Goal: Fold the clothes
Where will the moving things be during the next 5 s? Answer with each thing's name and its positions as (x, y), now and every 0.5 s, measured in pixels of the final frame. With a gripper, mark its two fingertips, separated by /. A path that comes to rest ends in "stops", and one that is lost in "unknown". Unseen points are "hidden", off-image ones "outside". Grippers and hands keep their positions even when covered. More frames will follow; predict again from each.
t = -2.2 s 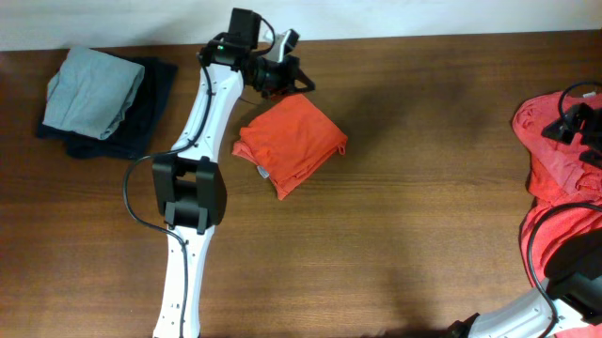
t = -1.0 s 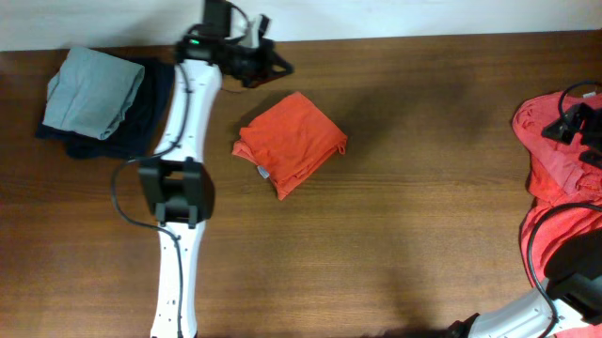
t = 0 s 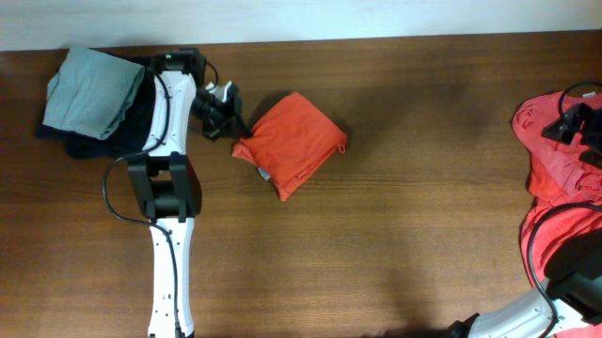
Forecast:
folded orange-red garment: (291, 143) (290, 145) (290, 145) (290, 145) (293, 145) (297, 142) (279, 129) (227, 101) (174, 78) (119, 75) (87, 77)
robot's left gripper: (251, 135)/(251, 135) (243, 128)/(244, 128) (225, 116)/(260, 106) (231, 150)/(268, 147) (240, 150)/(272, 151) (267, 152)/(269, 152) (264, 120)/(268, 120) (215, 87)/(220, 88) (159, 61)/(164, 63) (79, 66)/(85, 67) (43, 79)/(50, 79)

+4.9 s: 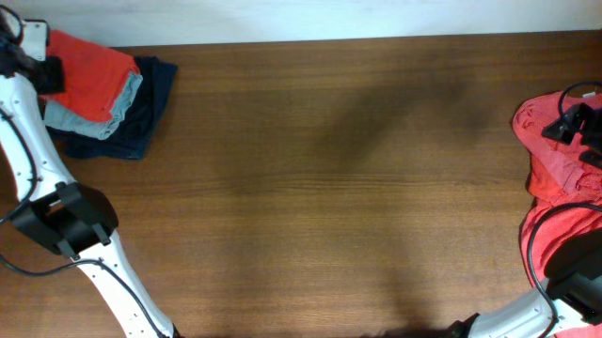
folded orange-red garment: (87, 75) (83, 86) (80, 92) (80, 93) (83, 93) (86, 93) (84, 94) (83, 94) (84, 94) stops
robot's left gripper: (44, 78)/(51, 78) (52, 94)/(58, 94) (4, 106)/(54, 97) (49, 49)/(49, 49) (75, 62)/(75, 62) (93, 63)/(93, 63) (123, 67)/(123, 67) (145, 72)/(145, 72) (112, 81)/(112, 81) (130, 115)/(130, 115) (138, 121)/(138, 121)

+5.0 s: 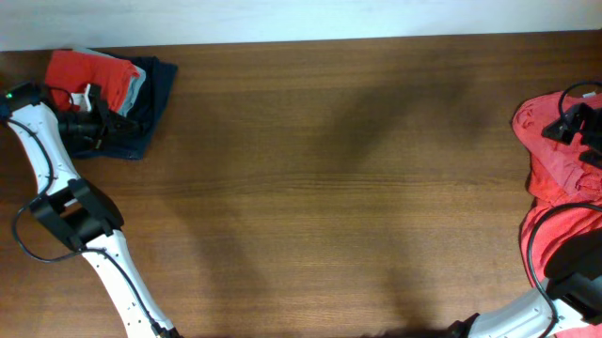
robot's left gripper: (138, 121)/(138, 121) (127, 81)/(127, 81) (80, 47)/(80, 47) (60, 64)/(60, 64) (40, 86)/(40, 86) (50, 71)/(50, 71) (66, 88)/(66, 88) (60, 69)/(60, 69) outside outside outside

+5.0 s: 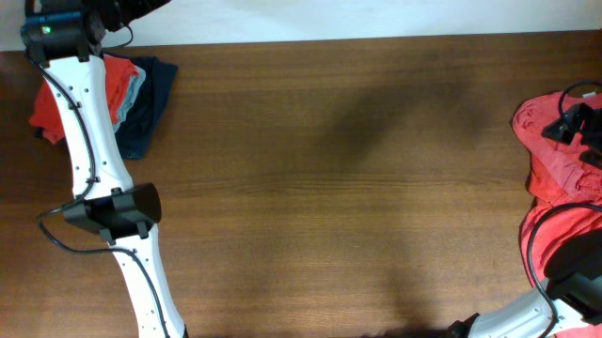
robot's right gripper: (543, 132)/(580, 155) (543, 132)/(580, 155) (543, 132)/(580, 155) (527, 124)/(567, 143) (408, 164)/(458, 130) (487, 311)/(564, 259) outside/(544, 298) (421, 243)/(484, 206) (410, 213)/(466, 187) (402, 209)/(452, 189) (405, 211)/(452, 200)

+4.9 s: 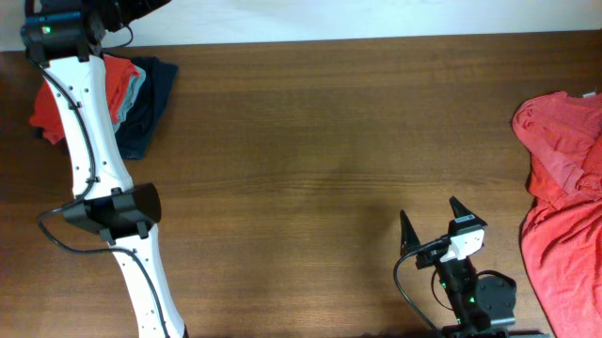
robot's left gripper: outside outside outside (149, 24)/outside (104, 16)/outside (141, 66)/(197, 49) (164, 117)/(213, 109) (168, 199)/(212, 189) (164, 214)/(207, 204) (157, 223)/(201, 210) (150, 223)/(196, 212)

